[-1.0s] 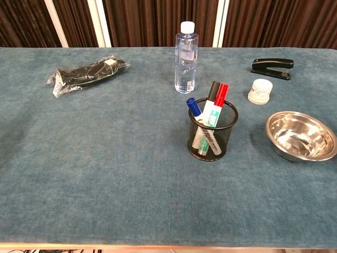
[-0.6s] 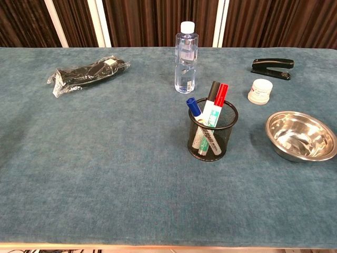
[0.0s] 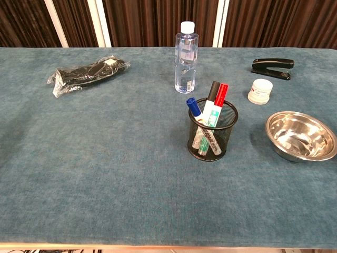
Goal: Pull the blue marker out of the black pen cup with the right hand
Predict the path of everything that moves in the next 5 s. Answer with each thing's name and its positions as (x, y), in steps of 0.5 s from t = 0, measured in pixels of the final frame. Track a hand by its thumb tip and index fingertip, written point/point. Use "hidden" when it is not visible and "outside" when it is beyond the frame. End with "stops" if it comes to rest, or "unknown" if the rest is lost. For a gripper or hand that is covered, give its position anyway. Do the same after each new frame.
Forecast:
right robot hand: outside outside (329, 95)/(296, 59) (259, 105)/(238, 82) (218, 110)/(203, 91) (200, 108)/(187, 91) (198, 113)/(188, 98) (199, 116)/(193, 102) (198, 118)/(192, 103) (196, 119)/(192, 105) (196, 120)/(194, 106)

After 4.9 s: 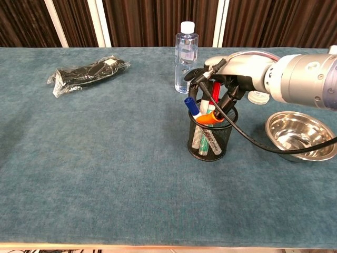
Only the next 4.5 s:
blue-capped marker: (203, 125) (203, 126) (203, 123) (202, 110) (249, 42) (274, 52) (257, 88) (232, 103) (216, 113) (215, 116)
right robot hand: (196, 120)/(193, 106) (195, 119)/(195, 105) (193, 118)/(193, 105) (195, 100)/(196, 87) (249, 27)/(251, 9) (274, 37)/(276, 20) (256, 77)/(256, 64) (249, 88)/(241, 59) (261, 81)/(250, 40) (288, 63)/(277, 14)

